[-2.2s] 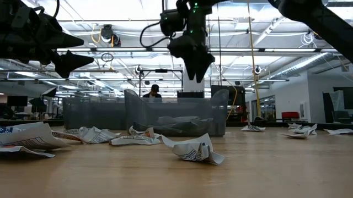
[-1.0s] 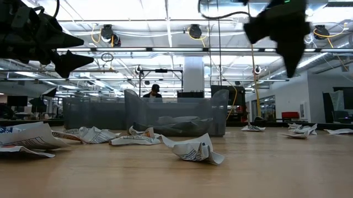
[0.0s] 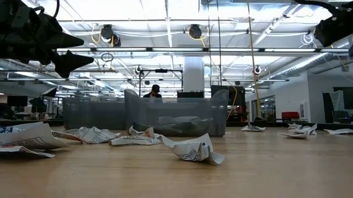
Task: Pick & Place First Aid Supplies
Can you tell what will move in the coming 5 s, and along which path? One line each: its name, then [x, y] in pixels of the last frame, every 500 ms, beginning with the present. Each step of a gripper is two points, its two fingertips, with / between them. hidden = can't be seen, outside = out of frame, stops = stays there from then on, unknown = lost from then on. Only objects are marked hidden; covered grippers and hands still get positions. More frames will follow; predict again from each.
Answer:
small crumpled paper packet: hidden hidden hidden hidden hidden [319, 80] [246, 77] [194, 76] hidden hidden hidden
robot's right gripper: outside outside outside outside outside [322, 74]/[322, 74] [244, 75]/[244, 75] [194, 75]/[194, 75] [189, 98]/[189, 98] [185, 115]/[185, 115] [183, 115]/[187, 115]

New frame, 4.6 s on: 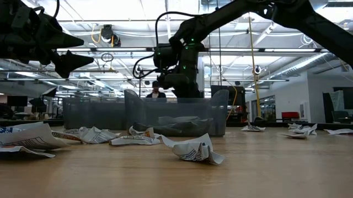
curled printed paper packet: [296, 135] [296, 135] [296, 135] [296, 135] [296, 135] [296, 135] [296, 135] [295, 133] [288, 113] [274, 77] [243, 68]
robot's right gripper: [184, 115]/[184, 115] [183, 112]/[187, 113] [199, 84]/[202, 87] [218, 75]/[218, 78] [276, 74]/[267, 78] [303, 95]/[287, 96] [314, 131]/[294, 126] [303, 131]/[295, 130] [300, 126]/[300, 126] [287, 66]/[287, 66] [240, 65]/[240, 65]

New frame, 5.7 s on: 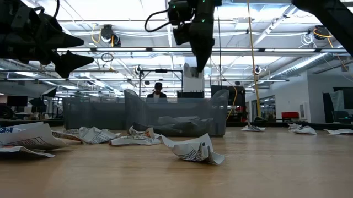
crumpled white paper packet: [305, 130] [305, 130] [305, 130] [305, 130] [305, 130] [305, 130] [305, 130] [305, 130] [305, 128] [294, 115] [272, 98]
robot's right gripper: [200, 70]/[200, 70] [189, 99]/[189, 99] [186, 114]/[186, 114] [187, 114]/[186, 112] [195, 87]/[196, 86] [250, 87]/[249, 87] [299, 90]/[295, 90] [299, 113]/[298, 112] [298, 126]/[297, 125] [294, 108]/[294, 108] [293, 82]/[293, 82]

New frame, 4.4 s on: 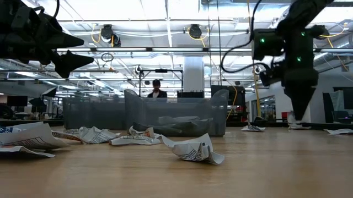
crumpled white paper packet: [298, 118] [276, 101] [254, 85] [219, 84] [195, 85] hidden hidden hidden hidden hidden hidden
robot's right gripper: [294, 114]/[294, 114] [295, 84]/[295, 85] [263, 78]/[263, 79] [213, 78]/[214, 78] [192, 91]/[193, 91] [183, 106]/[183, 106] [179, 108]/[180, 108] [181, 101]/[184, 101] [200, 91]/[201, 92] [240, 91]/[238, 91] [247, 89]/[250, 89]

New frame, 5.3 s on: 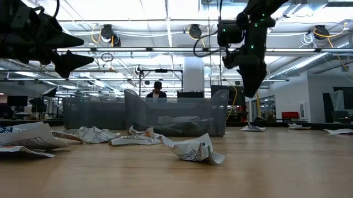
crumpled printed paper packet: [253, 129] [254, 128] [254, 127] [255, 120] [254, 90] [243, 84] [211, 83] [191, 83] hidden hidden hidden
robot's right gripper: [245, 92]/[248, 92] [249, 116]/[252, 115] [250, 127]/[252, 126] [256, 120]/[256, 120] [257, 85]/[257, 85] [245, 80]/[245, 80] [210, 81]/[210, 81] [194, 86]/[194, 86] [190, 111]/[190, 111] [190, 114]/[191, 112] [188, 100]/[189, 99]

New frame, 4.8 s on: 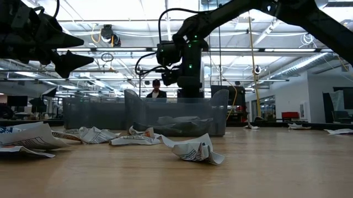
flat white paper packet: [340, 131] [340, 131] [340, 131] [340, 131] [340, 131] [340, 131] [340, 131] [341, 131] [342, 130] [344, 129] [331, 131]
robot's right gripper: [189, 113]/[190, 111] [191, 89]/[192, 89] [228, 82]/[227, 83] [300, 78]/[292, 79] [330, 86]/[319, 87] [335, 98]/[323, 97] [315, 113]/[307, 111] [324, 122]/[317, 118] [326, 126]/[322, 124] [325, 125]/[325, 125] [302, 95]/[302, 95]

